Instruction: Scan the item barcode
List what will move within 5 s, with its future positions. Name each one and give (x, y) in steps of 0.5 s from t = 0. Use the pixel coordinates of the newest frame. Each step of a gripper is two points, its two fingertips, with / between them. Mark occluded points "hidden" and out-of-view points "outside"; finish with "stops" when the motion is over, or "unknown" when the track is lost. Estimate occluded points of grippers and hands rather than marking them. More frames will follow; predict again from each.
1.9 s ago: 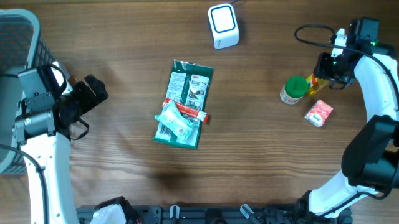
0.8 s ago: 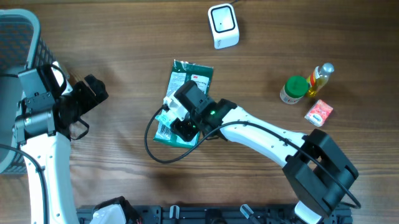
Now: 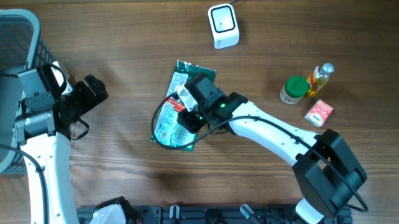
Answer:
light teal wipes pack: (175, 126) (171, 133) (170, 134) (170, 135) (171, 137) (173, 108) (202, 36) (230, 26) (240, 78) (249, 119) (253, 117)
robot's right gripper: (178, 122)/(185, 115) (169, 142)/(169, 142) (171, 117)/(183, 110) (176, 130)/(189, 122) (177, 130)/(188, 123) (185, 114)/(185, 114) (212, 5)/(213, 5) (225, 16)/(225, 15) (246, 50)/(247, 49) (253, 103)/(271, 97) (202, 124)/(211, 121)

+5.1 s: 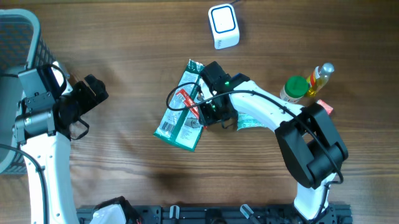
green 3M gloves package: (190, 105) (190, 105) (190, 105) (190, 105) (190, 105) (190, 107) (189, 115) (187, 120) (184, 128) (182, 133) (186, 129)
red stick sachet: (192, 108) (200, 91) (214, 28) (235, 14) (242, 26) (247, 99) (247, 97) (247, 97) hidden (247, 97) hidden
robot's right gripper: (201, 122)/(210, 120) (206, 117)/(207, 117) (240, 26)/(241, 25) (249, 26)/(249, 25) (253, 69)/(254, 69) (231, 98)/(252, 94) (195, 91)/(216, 76) (200, 109)/(219, 90) (202, 119)/(215, 106) (195, 123)/(212, 102) (195, 108)/(212, 86)

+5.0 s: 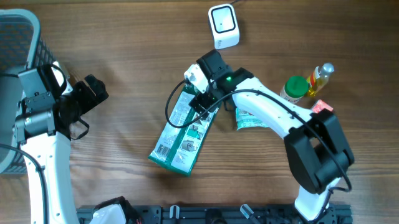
green 3M gloves package: (186, 129) (180, 144) (183, 101) (190, 100) (188, 102) (183, 108) (179, 110) (183, 108) (186, 101) (196, 68) (212, 3)
robot's left gripper: (76, 103)/(103, 85) (76, 103)/(103, 85) (76, 103)/(103, 85) (76, 103)/(103, 85) (75, 101)/(102, 83) (165, 104)/(168, 104) (150, 99)/(150, 99) (161, 117)/(161, 117) (162, 115)/(162, 115) (106, 74)/(127, 63) (104, 75)/(130, 62)
robot's right gripper: (195, 108)/(212, 86) (200, 119)/(200, 118) (205, 91)/(206, 91) (214, 88)/(214, 88) (214, 88)/(214, 88) (212, 89)/(214, 88) (195, 110)/(212, 113) (189, 116)/(200, 120) (177, 117)/(183, 118) (195, 74)/(195, 73) outside

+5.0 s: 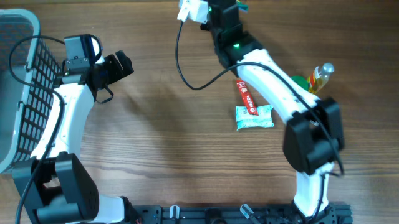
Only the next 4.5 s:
green 3M gloves package: (212, 3) (203, 11) (206, 37) (209, 68) (212, 98) stops
robot's left gripper: (104, 75)/(130, 62) (104, 75)/(130, 62) (104, 75)/(130, 62) (104, 75)/(130, 62) (104, 75)/(130, 62) (104, 75)/(130, 62) (104, 76)/(130, 63) (59, 137)/(103, 136) (85, 109)/(122, 115) (103, 121)/(132, 116)
robot's right gripper: outside (215, 18)/(215, 18) (214, 66)/(215, 65) (202, 96)/(226, 83) (278, 55)/(326, 33) (289, 112)/(329, 105) (278, 118)/(312, 112) stops

